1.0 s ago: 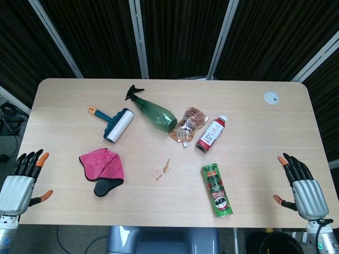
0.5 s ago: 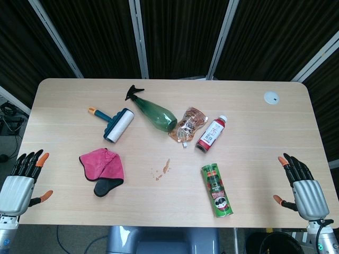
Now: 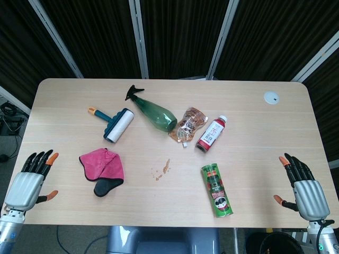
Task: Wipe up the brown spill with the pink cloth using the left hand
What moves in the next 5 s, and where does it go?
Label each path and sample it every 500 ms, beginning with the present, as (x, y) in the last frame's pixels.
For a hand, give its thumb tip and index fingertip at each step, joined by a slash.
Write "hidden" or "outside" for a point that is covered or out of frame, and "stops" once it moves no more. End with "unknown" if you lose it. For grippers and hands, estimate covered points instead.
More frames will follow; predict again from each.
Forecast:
pink cloth with black trim: (103, 171) (103, 171) (103, 171) (104, 173) (118, 161) (151, 161) (168, 171) (162, 170) (147, 165) (156, 178) (134, 162)
left robot hand: (57, 191)/(58, 153) (76, 180)/(84, 145) (99, 177)/(109, 147) (105, 175)/(112, 161) (118, 160)/(123, 151) (152, 161)/(158, 152) (168, 172)/(175, 163) (162, 172)/(169, 163) (147, 167)/(153, 158) (155, 179)/(162, 170) (133, 163)/(139, 154)
right robot hand: (274, 196)/(280, 157) (273, 195)/(279, 156) (273, 195)/(280, 156) (274, 195)/(281, 156) (274, 194)/(282, 155) (276, 192)/(286, 153) (277, 192)/(287, 153) (276, 192)/(286, 152) (274, 192)/(283, 152) stops

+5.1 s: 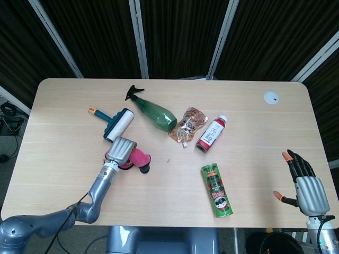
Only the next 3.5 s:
pink cloth with black trim: (129, 158) (150, 161) (167, 165) (155, 159) (136, 145) (121, 145) (110, 161) (114, 162)
left robot hand: (127, 159)/(133, 150) (149, 162)/(155, 153) (167, 166)/(174, 158) (155, 160)/(161, 151) (133, 146)/(138, 137) (116, 146)/(120, 137) (101, 162)/(106, 142) (100, 164)/(103, 127)

